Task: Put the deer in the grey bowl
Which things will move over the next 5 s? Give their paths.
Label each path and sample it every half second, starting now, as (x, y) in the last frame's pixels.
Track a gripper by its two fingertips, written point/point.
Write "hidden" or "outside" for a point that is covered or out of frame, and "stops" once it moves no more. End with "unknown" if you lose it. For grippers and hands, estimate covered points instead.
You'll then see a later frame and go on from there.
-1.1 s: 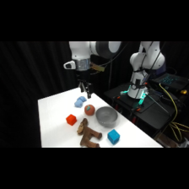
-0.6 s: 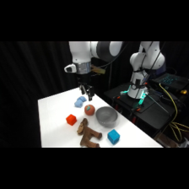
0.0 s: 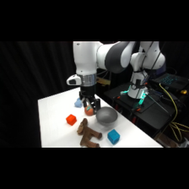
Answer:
brown plush deer: (88, 134) (88, 134) (88, 134) (88, 135) (89, 135) (89, 134) (84, 122) (83, 110) (93, 104) (100, 105) (103, 109)
gripper: (85, 106)/(95, 114) (82, 119)/(92, 127) (82, 127)/(91, 136) (84, 130)/(93, 137) (87, 133)/(90, 135) (87, 130)/(89, 132) (82, 115)/(84, 117) (82, 103)/(84, 105) (92, 97)/(93, 99) (100, 99)/(101, 101) (101, 103)/(103, 104)

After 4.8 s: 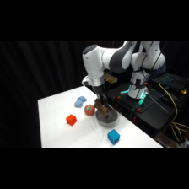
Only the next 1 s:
brown plush deer: (102, 108) (104, 110) (105, 112)
gripper: (101, 102)/(103, 103) (101, 102)/(105, 106) (100, 100)/(106, 106)

